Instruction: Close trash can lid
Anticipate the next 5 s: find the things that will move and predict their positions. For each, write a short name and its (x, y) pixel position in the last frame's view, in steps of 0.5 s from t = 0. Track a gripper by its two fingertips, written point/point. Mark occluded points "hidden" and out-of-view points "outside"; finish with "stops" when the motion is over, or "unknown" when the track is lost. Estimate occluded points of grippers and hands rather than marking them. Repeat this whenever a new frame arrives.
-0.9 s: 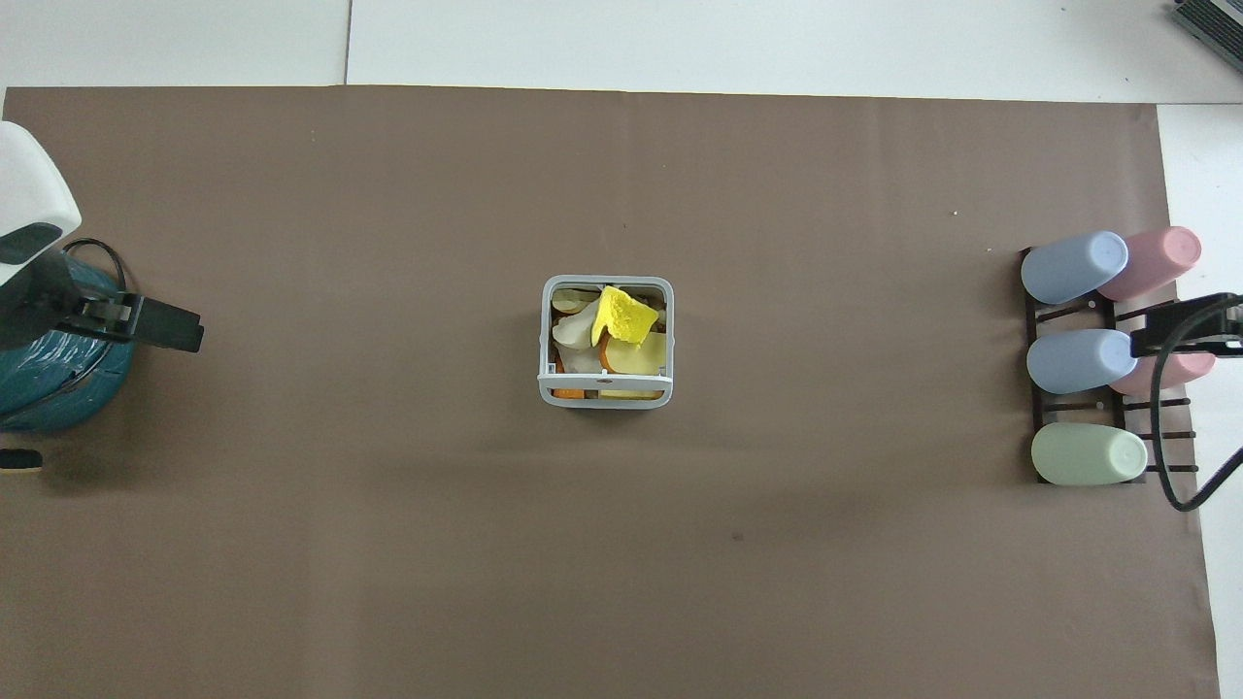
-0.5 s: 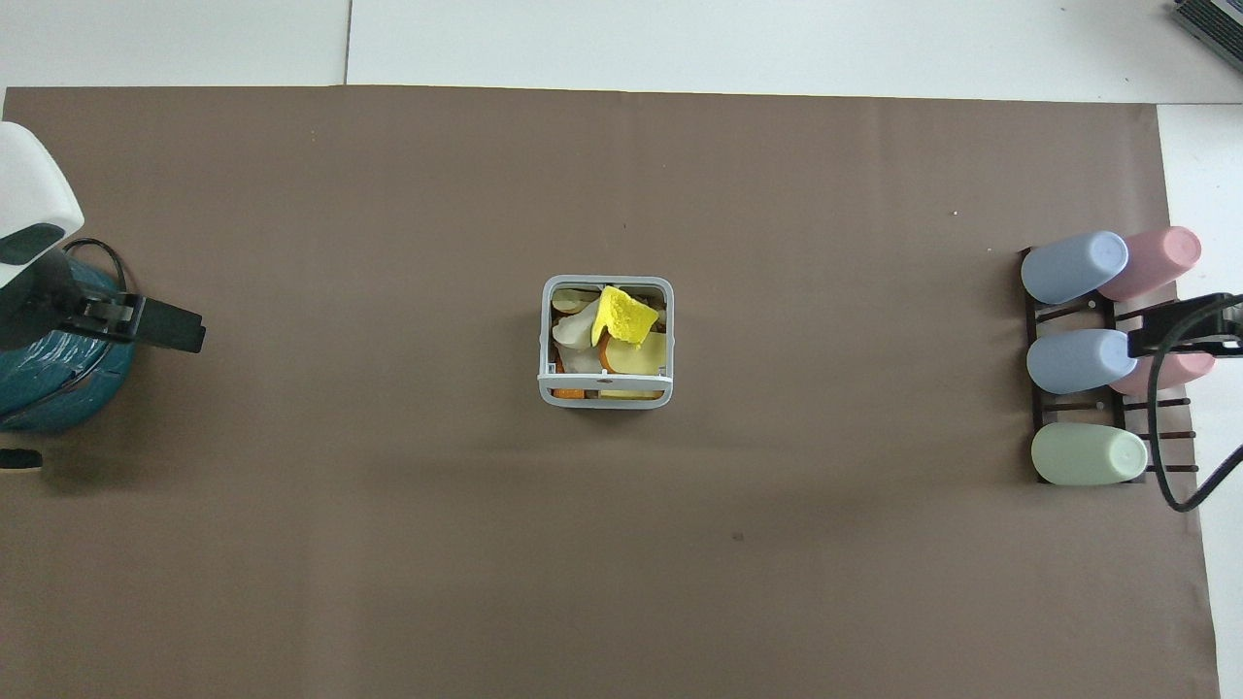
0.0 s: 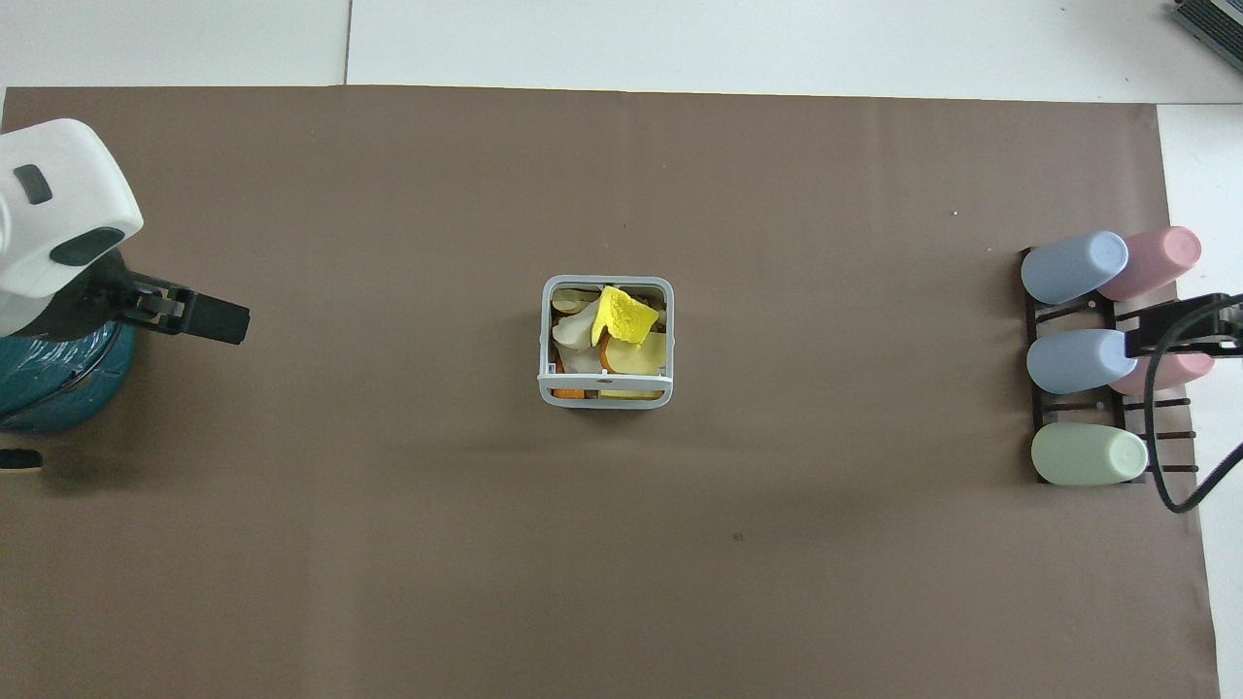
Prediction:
white trash can lid: (606, 382) (606, 382) (606, 382) (606, 381) (606, 372) (606, 349) stops
left gripper: (249, 320)/(247, 332) (404, 350)/(402, 362) (530, 394)/(528, 406) (600, 414)/(598, 426) (624, 394)/(622, 405) (630, 349)/(628, 360) (643, 316)/(641, 328) (645, 309)/(643, 321) (615, 323)/(613, 334) (517, 335)/(515, 346) (423, 329)/(421, 341)

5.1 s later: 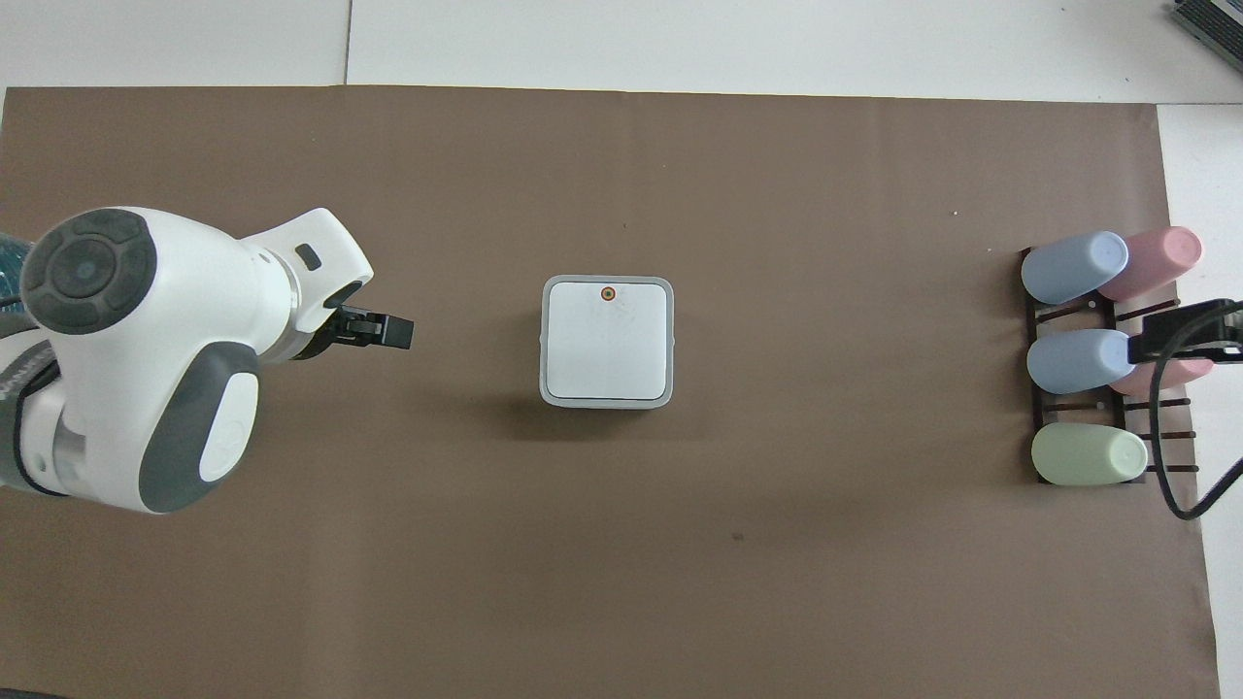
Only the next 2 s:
left gripper: (412, 328)/(410, 340) (266, 271)/(264, 282) (158, 260)/(156, 272) (152, 309)/(150, 321) (152, 305)/(150, 317)

